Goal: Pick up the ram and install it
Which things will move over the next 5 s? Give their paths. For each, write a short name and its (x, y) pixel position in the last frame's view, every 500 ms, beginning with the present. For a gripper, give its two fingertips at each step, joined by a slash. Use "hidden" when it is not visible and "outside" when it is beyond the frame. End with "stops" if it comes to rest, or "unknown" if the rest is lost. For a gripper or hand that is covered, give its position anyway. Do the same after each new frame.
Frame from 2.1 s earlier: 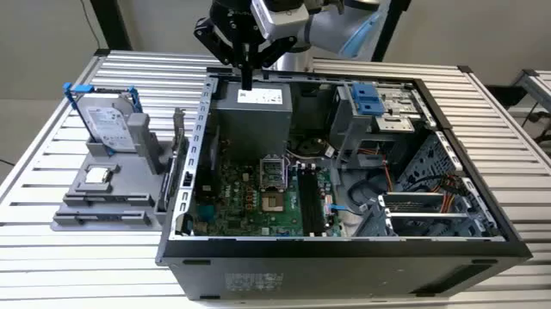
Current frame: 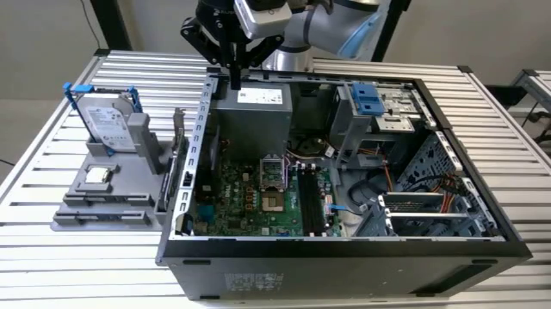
gripper: (236, 89)/(236, 89) (232, 89)/(232, 89) (227, 89)/(227, 89) (222, 89)/(222, 89) (218, 89)/(218, 89) (213, 89)/(213, 89) (209, 88)/(209, 88) (204, 88)/(204, 88) (200, 88)/(200, 88) (195, 88)/(195, 88) (191, 88)/(191, 88)

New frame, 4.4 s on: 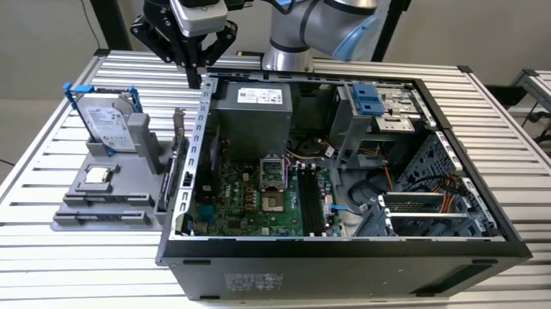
gripper: (196, 88)/(196, 88) (192, 88)/(192, 88) (187, 88)/(187, 88) (183, 88)/(183, 88) (179, 88)/(179, 88) (176, 88)/(176, 88) (175, 88)/(175, 88) (174, 88)/(174, 88) (170, 88)/(170, 88) (167, 88)/(167, 88) (162, 88)/(162, 88)

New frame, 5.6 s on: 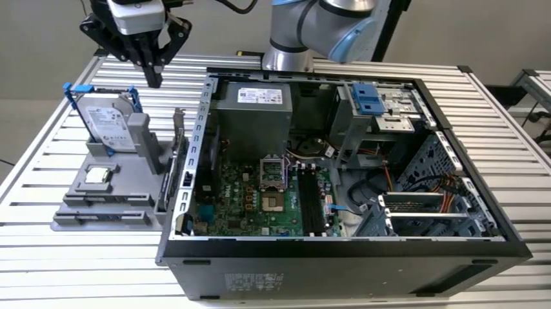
gripper: (157, 87)/(157, 87) (153, 87)/(153, 87) (147, 87)/(147, 87) (140, 87)/(140, 87) (133, 87)/(133, 87) (126, 87)/(126, 87) (120, 87)/(120, 87) (113, 87)/(113, 87) (106, 86)/(106, 86) (100, 86)/(100, 86) (94, 86)/(94, 86)

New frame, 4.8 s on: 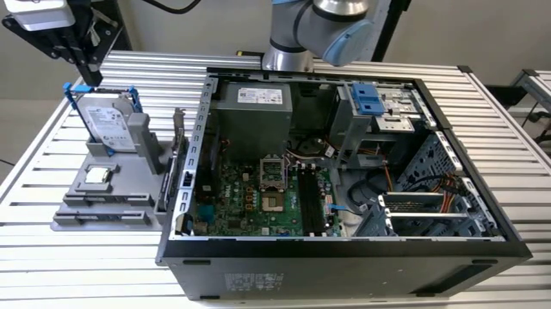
gripper: (96, 86)/(96, 86) (90, 86)/(90, 86) (85, 86)/(85, 86) (81, 86)/(81, 86) (80, 86)/(80, 86) (80, 86)/(80, 86) (78, 90)/(78, 90) (75, 95)/(75, 95) (72, 99)/(72, 99) (70, 103)/(70, 103) (67, 107)/(67, 107)

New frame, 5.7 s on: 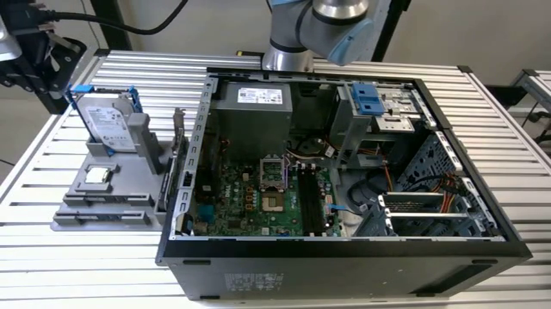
gripper: (63, 114)/(63, 114) (60, 120)/(60, 120) (58, 121)/(58, 121) (57, 121)/(57, 121) (55, 124)/(55, 124) (51, 130)/(51, 130) stops

